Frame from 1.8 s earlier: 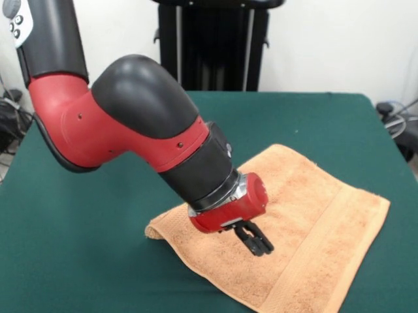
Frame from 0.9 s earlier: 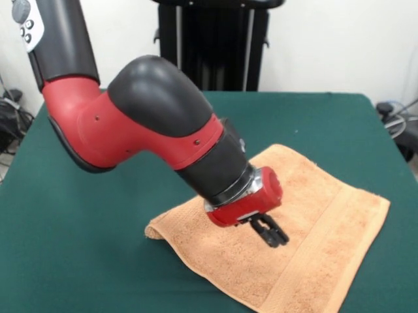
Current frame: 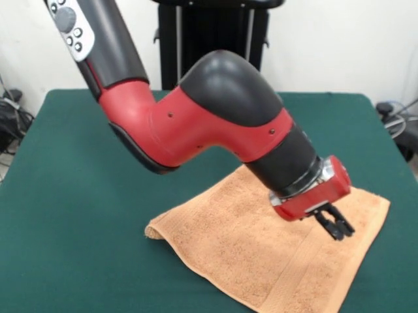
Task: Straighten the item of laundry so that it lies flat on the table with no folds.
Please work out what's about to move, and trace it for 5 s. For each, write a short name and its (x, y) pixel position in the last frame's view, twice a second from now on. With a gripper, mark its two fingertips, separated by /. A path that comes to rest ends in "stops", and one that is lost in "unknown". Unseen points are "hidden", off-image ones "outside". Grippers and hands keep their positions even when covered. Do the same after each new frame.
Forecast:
gripper: (354, 235)/(354, 235) (355, 235)/(355, 235) (336, 236)/(336, 236) (333, 239)/(333, 239) (347, 239)/(347, 239) (364, 236)/(364, 236) (375, 238)/(375, 238) (371, 238)/(371, 238) (373, 237)/(373, 237) (377, 238)/(377, 238) (386, 240)/(386, 240)

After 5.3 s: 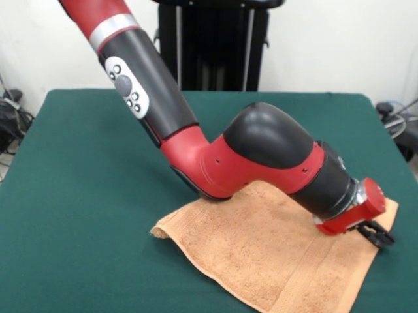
gripper: (397, 244)/(397, 244) outside outside (415, 237)/(415, 237) (399, 242)/(399, 242) (366, 249)/(366, 249) (341, 245)/(341, 245) (331, 241)/(331, 241) (318, 241)/(318, 241) (312, 237)/(312, 237) (310, 236)/(310, 236)

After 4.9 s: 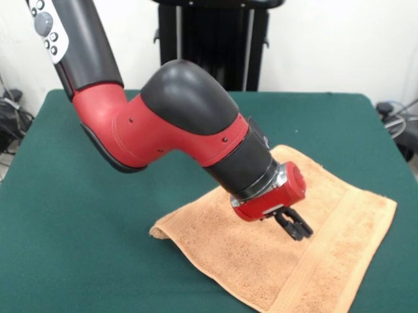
gripper: (311, 236)/(311, 236) (316, 243)/(316, 243) (317, 244)/(317, 244) (318, 244)/(318, 244) (322, 247)/(322, 247) (322, 248)/(322, 248) (322, 248)/(322, 248) (323, 249)/(323, 249) (326, 251)/(326, 251) (329, 252)/(329, 252) (329, 252)/(329, 252)

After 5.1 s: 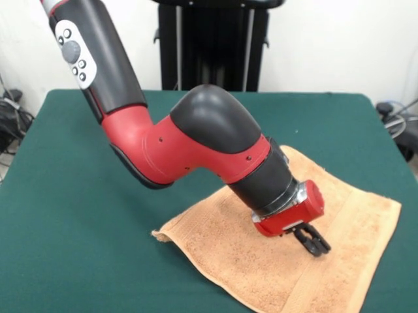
orange towel: (291, 239) (301, 243) (326, 250) (330, 251) stops
gripper: (329, 252)/(329, 252) (346, 257)/(346, 257) (388, 263)/(388, 263) (395, 264)/(395, 264) (395, 264)/(395, 264) (397, 263)/(397, 263) (389, 248)/(389, 248) (375, 227)/(375, 227) (362, 221)/(362, 221) (340, 227)/(340, 227) (309, 253)/(309, 253)

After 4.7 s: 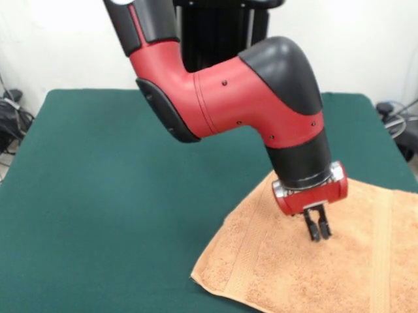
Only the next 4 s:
gripper: (326, 239)/(326, 239) (305, 257)/(305, 257) (305, 257)/(305, 257) (304, 258)/(304, 258) (290, 261)/(290, 261) (275, 252)/(275, 252) (257, 248)/(257, 248) (234, 273)/(234, 273) (212, 278)/(212, 278)

